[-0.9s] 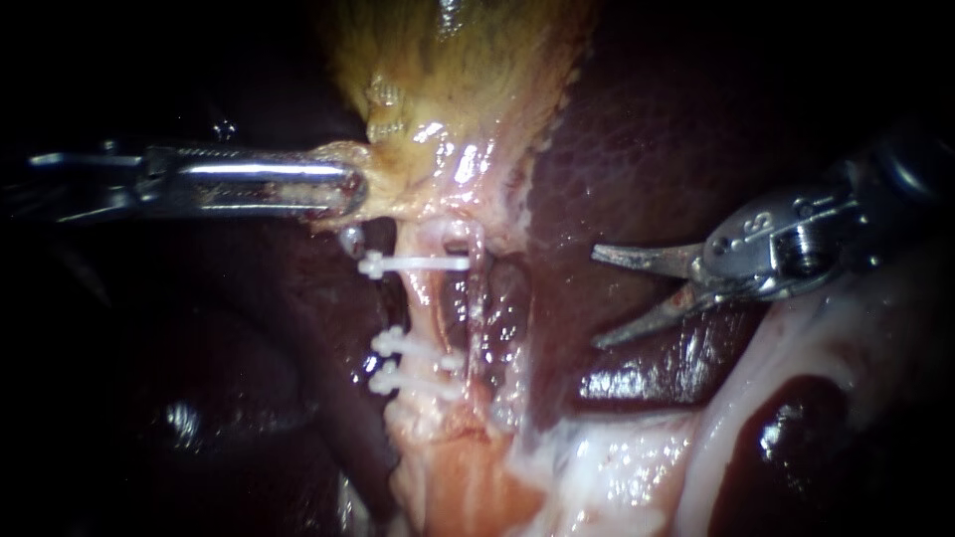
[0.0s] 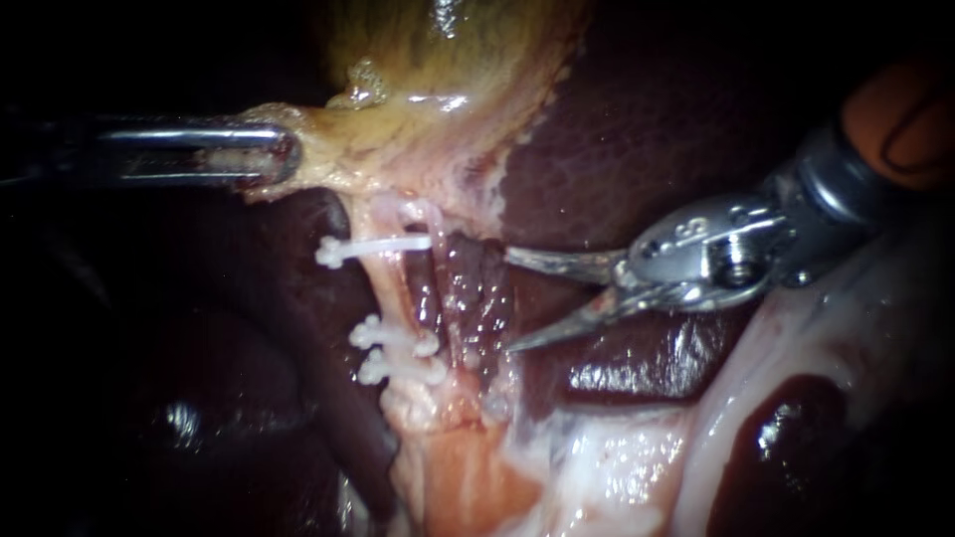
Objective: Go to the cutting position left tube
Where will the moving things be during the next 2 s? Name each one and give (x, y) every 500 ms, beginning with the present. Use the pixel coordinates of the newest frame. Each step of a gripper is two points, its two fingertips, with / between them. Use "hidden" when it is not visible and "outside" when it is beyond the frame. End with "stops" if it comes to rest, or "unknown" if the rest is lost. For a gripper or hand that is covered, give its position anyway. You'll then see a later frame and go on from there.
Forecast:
right gripper: (504, 254)/(504, 351) (460, 260)/(447, 344) (416, 267)/(390, 338) (353, 278)/(337, 349) (285, 291)/(284, 364)

